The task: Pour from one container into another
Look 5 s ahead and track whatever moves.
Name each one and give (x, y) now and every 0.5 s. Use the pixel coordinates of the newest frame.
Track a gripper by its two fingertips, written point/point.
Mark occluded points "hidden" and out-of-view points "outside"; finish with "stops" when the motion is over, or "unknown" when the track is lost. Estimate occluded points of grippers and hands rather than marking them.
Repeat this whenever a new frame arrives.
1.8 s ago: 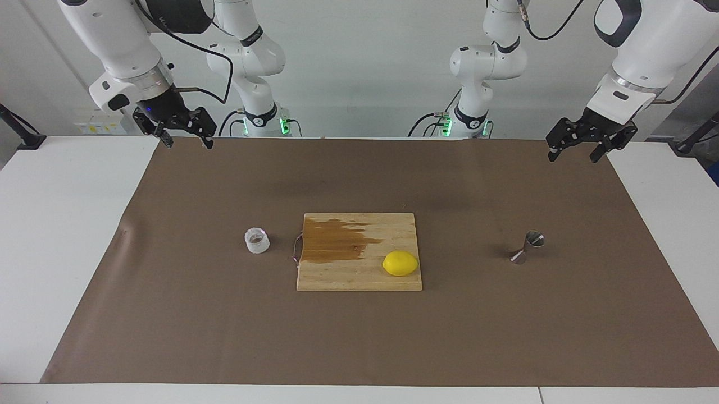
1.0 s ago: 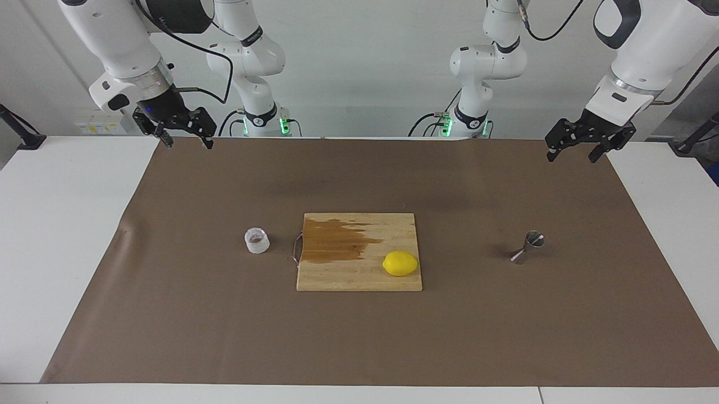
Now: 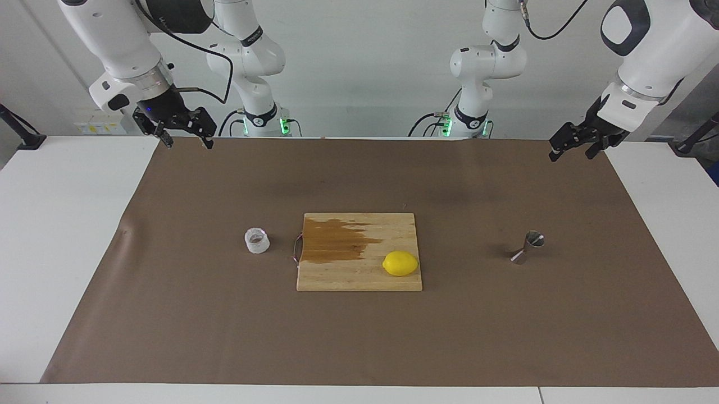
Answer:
robot's left gripper: (555, 158)/(589, 156) (557, 159)/(591, 157) (549, 165)/(580, 160) (528, 159)/(554, 152) (517, 154)/(533, 145) (519, 182)/(522, 163) (526, 208)/(525, 184) (557, 234)/(545, 205) (546, 248)/(536, 218) (542, 254)/(532, 224) (540, 255)/(530, 225)

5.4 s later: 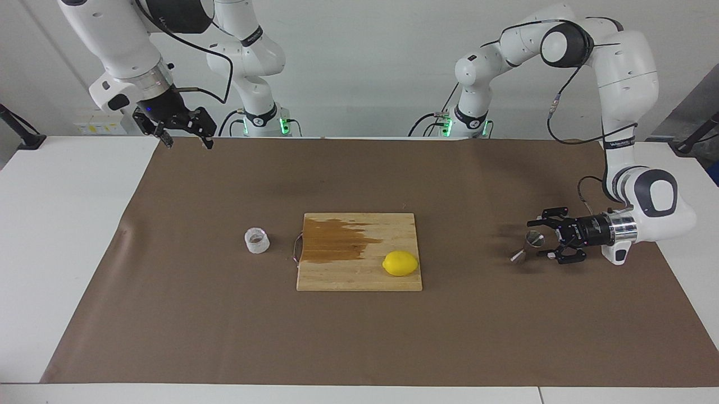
metal jigger: (527, 247) (527, 247) (527, 247) (527, 247) (527, 247) (526, 246) (525, 245) (520, 245) (515, 244) (505, 242) (486, 239)
robot's left gripper: (539, 254)/(530, 226) (538, 253)/(530, 228) (539, 254)/(530, 230) (538, 254)/(530, 232) (536, 252)/(530, 236) (536, 252)/(530, 236) (535, 252)/(529, 236) (530, 252)/(524, 236) (522, 251)/(516, 235) (511, 248)/(506, 233) (493, 245)/(489, 230)

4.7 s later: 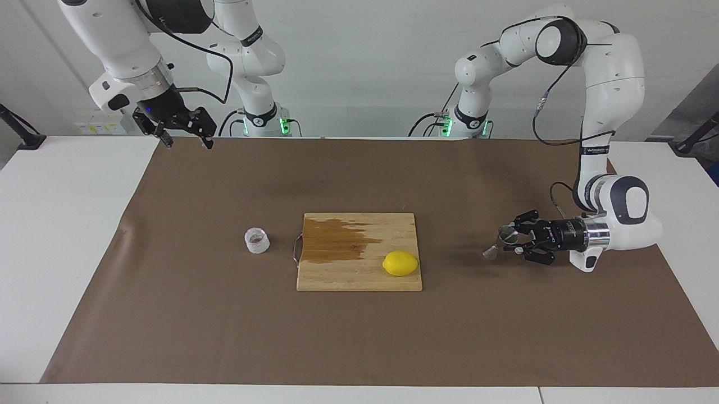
metal jigger: (500, 241) (476, 237) (451, 231) (419, 222) (381, 214) (365, 212) (349, 212) (345, 214) (344, 220) stops
robot's left gripper: (505, 247)/(500, 232) (482, 244)/(479, 228) (458, 238)/(455, 222) (423, 229)/(421, 214) (382, 221)/(378, 207) (360, 219)/(355, 207) (349, 220)/(343, 208) (347, 221)/(342, 211) (346, 228)/(340, 218) (346, 229)/(339, 219) (354, 235)/(341, 216)

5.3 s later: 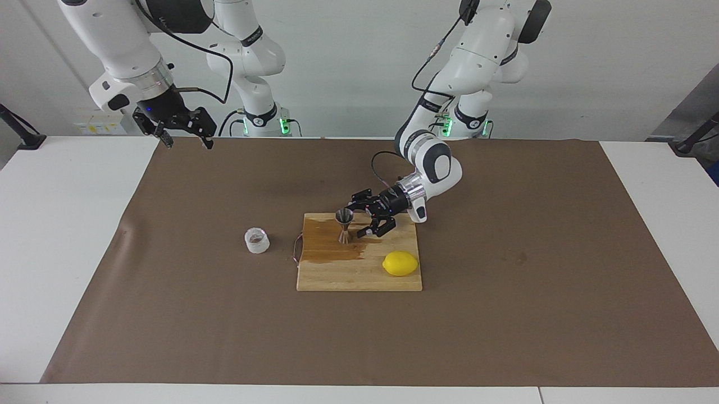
robot's left gripper: (358, 236)/(343, 215) (364, 235)/(349, 214) (360, 217)/(345, 195) (366, 194)/(356, 172) (393, 196)/(390, 179) (404, 191)/(415, 181) (441, 192)/(465, 190) (498, 193)/(532, 195) (526, 175)/(562, 175) (540, 160)/(576, 160) (537, 156)/(573, 155)
robot's right gripper: (172, 144)/(209, 146) (172, 144)/(209, 146) (172, 144)/(209, 146) (171, 146)/(209, 144) (156, 168)/(194, 152) (165, 202)/(188, 175) (204, 237)/(218, 208) (233, 247)/(241, 219) (248, 253)/(254, 226) (254, 255)/(259, 228) (260, 256)/(264, 231)

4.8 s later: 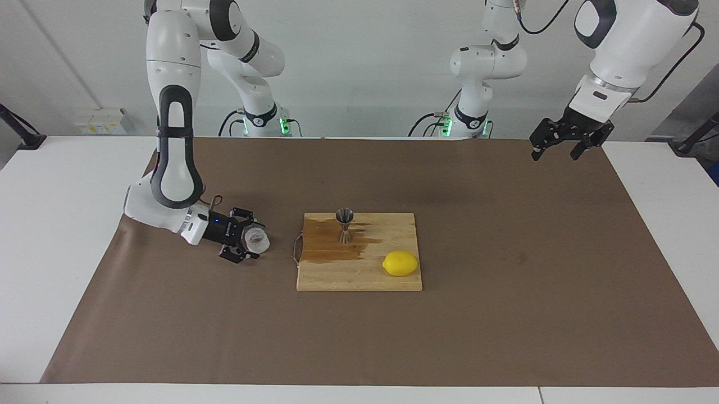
small translucent white cup: (257, 240) (257, 240) (261, 238) (286, 225) (306, 218) (322, 212) (330, 209) stops
robot's right gripper: (258, 256)/(263, 229) (262, 253)/(264, 239) (265, 253)/(268, 238) (289, 238)/(294, 222) (303, 233)/(308, 217) (315, 228)/(320, 212) stops

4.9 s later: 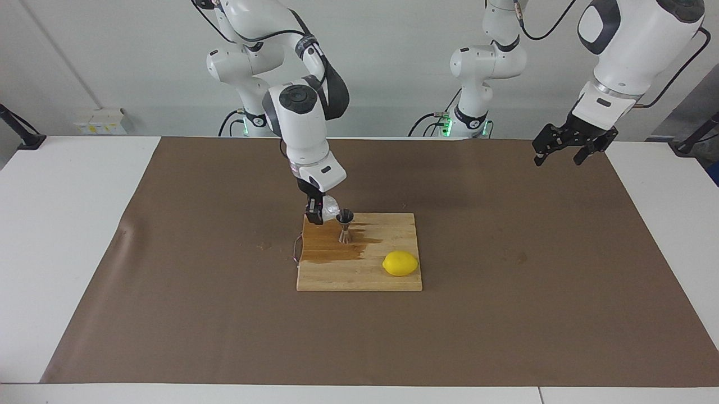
small translucent white cup: (329, 208) (333, 207) (320, 210) (292, 219) (264, 224) (258, 227) (255, 235) stops
robot's right gripper: (319, 224)/(321, 209) (326, 223)/(327, 209) (317, 228)/(316, 213) (291, 236)/(292, 222) (267, 240)/(269, 226) (262, 243)/(264, 230) (258, 249)/(260, 235) (257, 251)/(261, 226) (240, 238)/(249, 211) (220, 220)/(239, 193) (215, 193)/(247, 176)

